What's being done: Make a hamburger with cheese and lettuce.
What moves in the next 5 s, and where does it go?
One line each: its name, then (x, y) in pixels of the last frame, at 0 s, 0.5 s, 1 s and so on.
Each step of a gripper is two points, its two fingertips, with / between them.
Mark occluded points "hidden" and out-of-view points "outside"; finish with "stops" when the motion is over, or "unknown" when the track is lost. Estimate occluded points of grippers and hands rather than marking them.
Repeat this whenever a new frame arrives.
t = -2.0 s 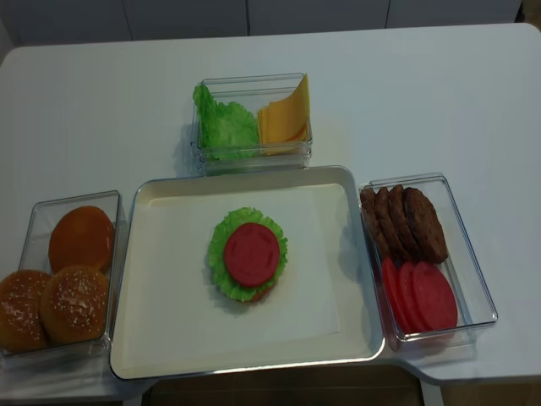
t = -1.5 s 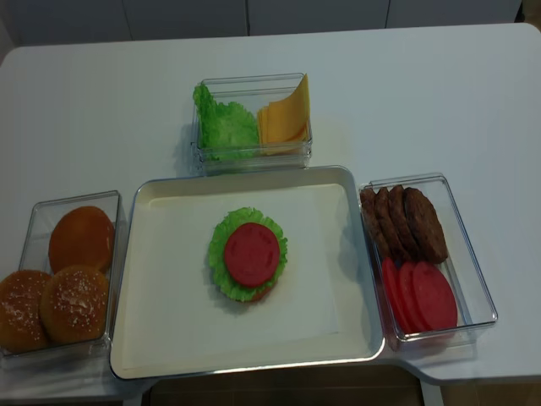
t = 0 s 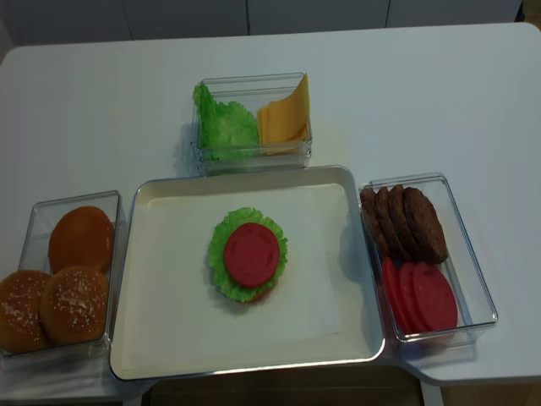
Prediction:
black robot gripper: outside outside outside (356, 168)/(392, 159) (349, 191)/(384, 183) (345, 206)/(380, 198) (345, 208)/(379, 200) (345, 209)/(379, 201) (347, 210)/(378, 203) (357, 209)/(375, 204) (361, 207)/(374, 204)

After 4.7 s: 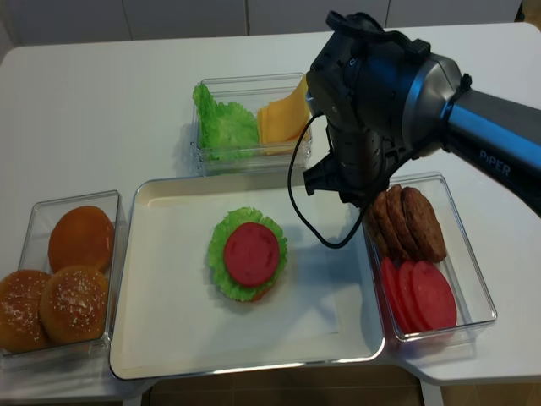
brown meat patty: (375, 223) (375, 222) (376, 211) (373, 202) (362, 205) (352, 208) (325, 212) (288, 216) (268, 232) (263, 237) (259, 245)
black robot gripper: (361, 208)/(374, 205) (361, 205)/(374, 201) (364, 190)/(377, 188) (361, 178)/(376, 175) (350, 181)/(366, 178) (339, 184)/(355, 180) (310, 190)/(327, 185) (271, 198)/(288, 191) (250, 217)/(267, 209) (245, 224)/(262, 214) (239, 226)/(263, 214)

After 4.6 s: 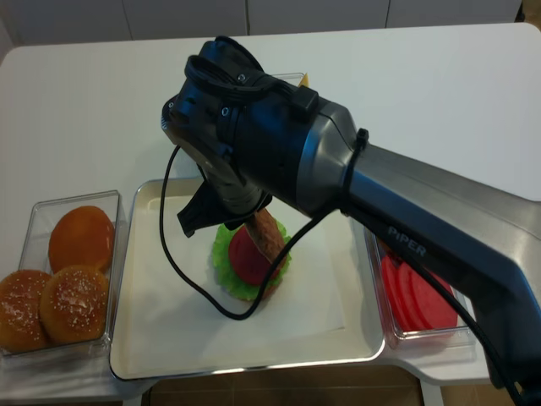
brown meat patty: (264, 237) (258, 248) (252, 259) (249, 265) stops
black robot gripper: (245, 223)/(263, 214) (236, 227)/(263, 214) (227, 230)/(264, 213) (246, 214)/(287, 198) (299, 174)/(339, 162) (353, 134)/(391, 127) (428, 118)/(467, 116) (497, 130)/(539, 134) outside outside outside

